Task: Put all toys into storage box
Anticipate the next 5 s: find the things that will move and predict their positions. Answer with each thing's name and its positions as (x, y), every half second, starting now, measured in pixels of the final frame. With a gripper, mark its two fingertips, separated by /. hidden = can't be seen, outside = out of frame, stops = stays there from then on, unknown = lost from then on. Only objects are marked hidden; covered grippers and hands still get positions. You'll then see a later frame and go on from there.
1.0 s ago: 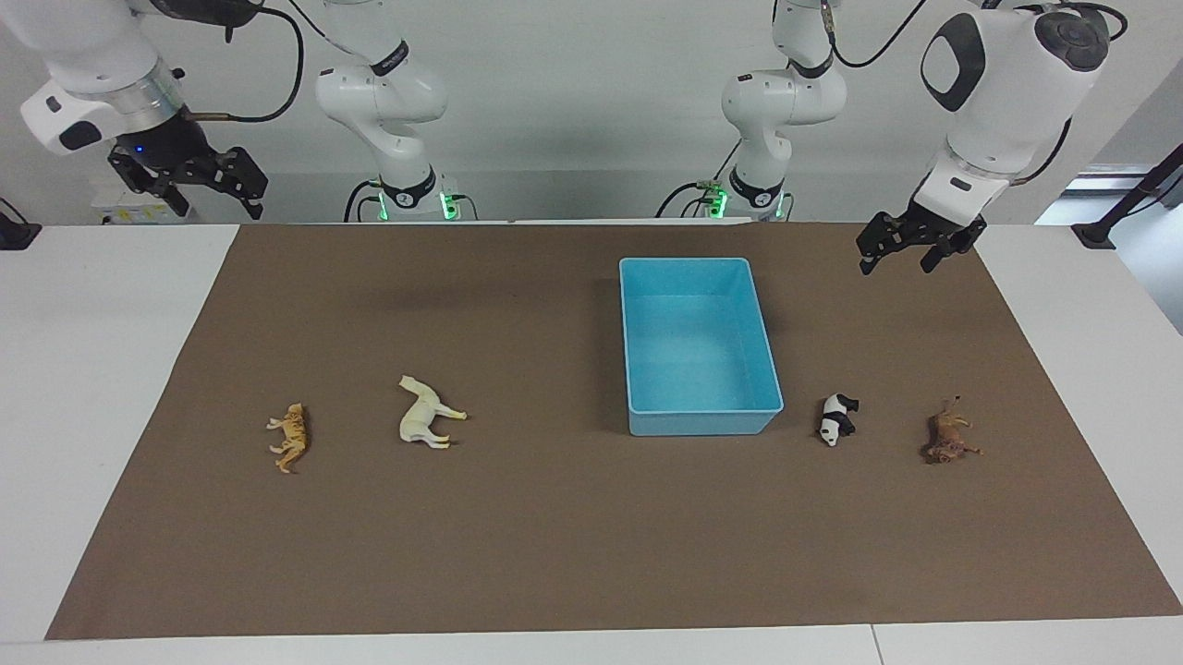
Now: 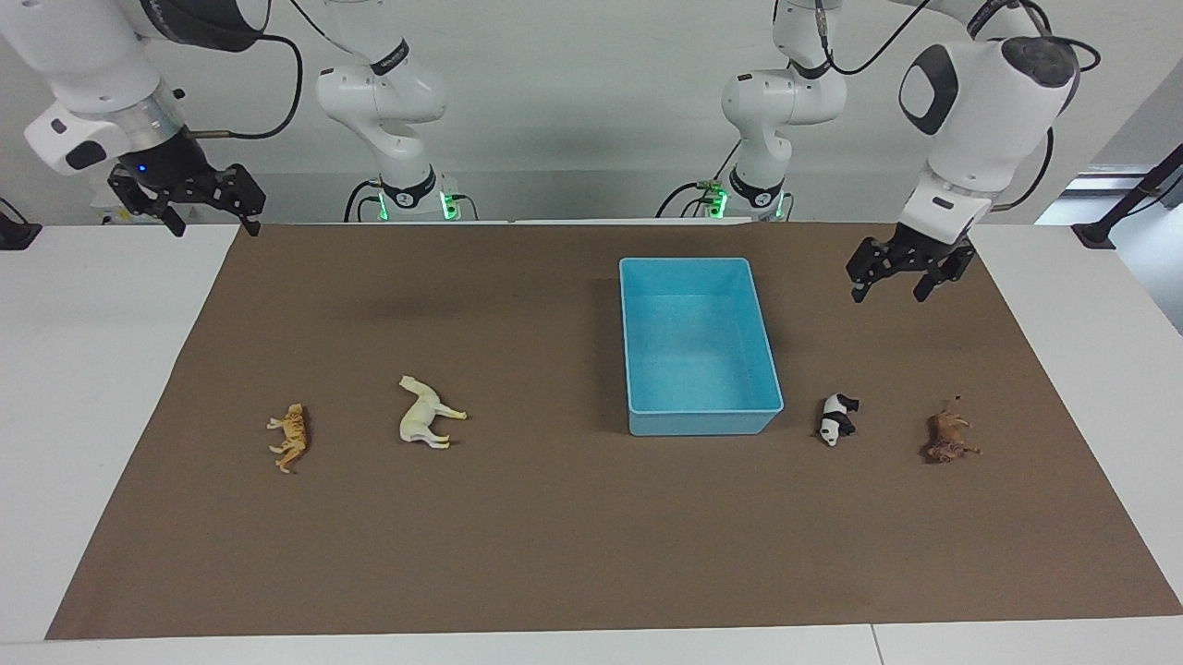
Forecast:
orange toy tiger: (290, 436) (290, 436) (290, 436) (290, 436) (289, 435) (278, 424) (256, 395) (332, 338) (590, 254) (680, 290) (656, 357)
black and white toy panda: (837, 417) (837, 417) (838, 417) (842, 415) (854, 397) (823, 359) (709, 324) (729, 354) stops
robot's left gripper: (861, 299)/(918, 298) (837, 407)/(889, 405) (818, 423)/(868, 421) (811, 417)/(854, 415) (843, 412)/(862, 410) (779, 340)/(790, 338) (688, 318)/(717, 315) (767, 336)/(822, 327) (942, 386)/(989, 372) (946, 415)/(996, 408) (939, 437)/(992, 435)
robot's right gripper: (183, 233)/(253, 232) (218, 341)/(281, 332) (244, 419)/(302, 403) (261, 442)/(316, 424) (278, 440)/(313, 430) (287, 437)/(303, 432) (260, 394)/(279, 390) (324, 335)/(344, 333) (578, 259)/(597, 259) (680, 297)/(696, 297) (652, 289)/(698, 293)

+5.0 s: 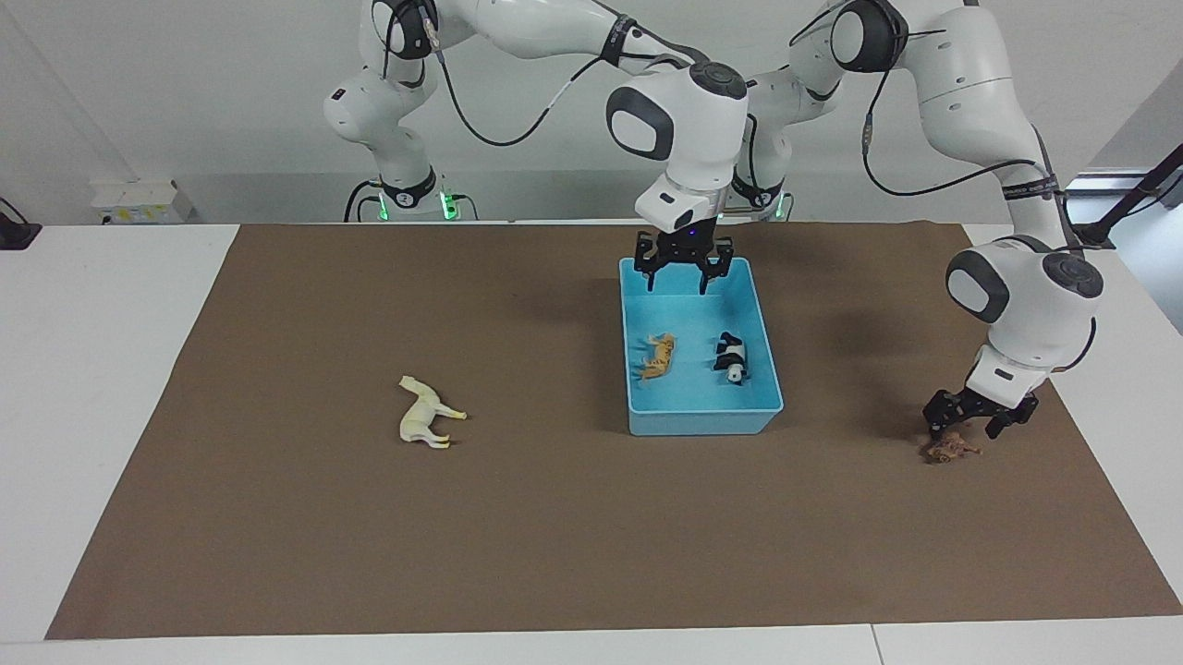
cream toy horse: (425, 414) (425, 414) (425, 414) (425, 414) (425, 414) (425, 415) (471, 375) (543, 311) (617, 337) (690, 365) (708, 374)
brown toy lion: (948, 438) (951, 441) (961, 447) (955, 419) (886, 394) (730, 375) (669, 372) (662, 379) stops
robot's left gripper: (939, 437)/(992, 435) (935, 446)/(982, 444) (949, 447)/(972, 446) (973, 430)/(994, 428) (876, 366)/(897, 362) (737, 329)/(768, 320) (746, 328)/(798, 311) (926, 307)/(982, 294) (921, 260)/(978, 249) (912, 258)/(970, 247) (910, 250)/(967, 239)
robot's right gripper: (653, 290)/(698, 293) (514, 319)/(572, 339) (400, 387)/(449, 412) (391, 402)/(437, 422) (396, 413)/(441, 432) (406, 422)/(437, 435) (406, 405)/(427, 415) (518, 318)/(543, 325) (670, 291)/(695, 291) (678, 319)/(721, 323) (628, 301)/(686, 313)

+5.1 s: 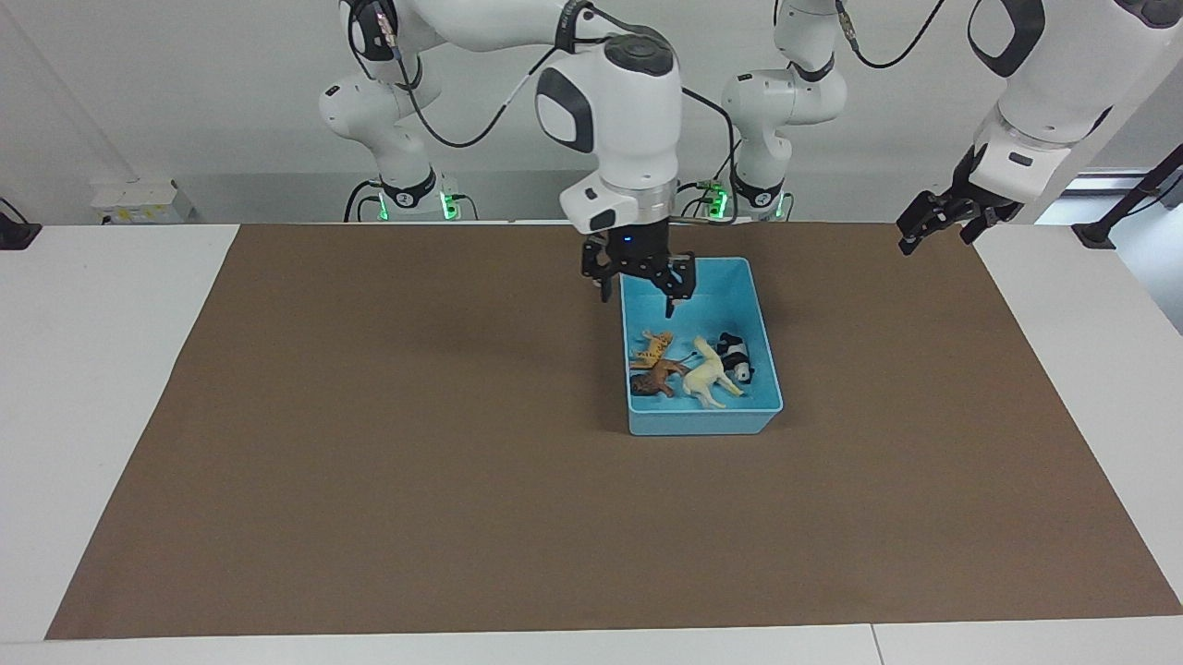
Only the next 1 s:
robot's right gripper: (606, 301)/(665, 315) (378, 340)/(447, 345) (217, 329)/(289, 327)

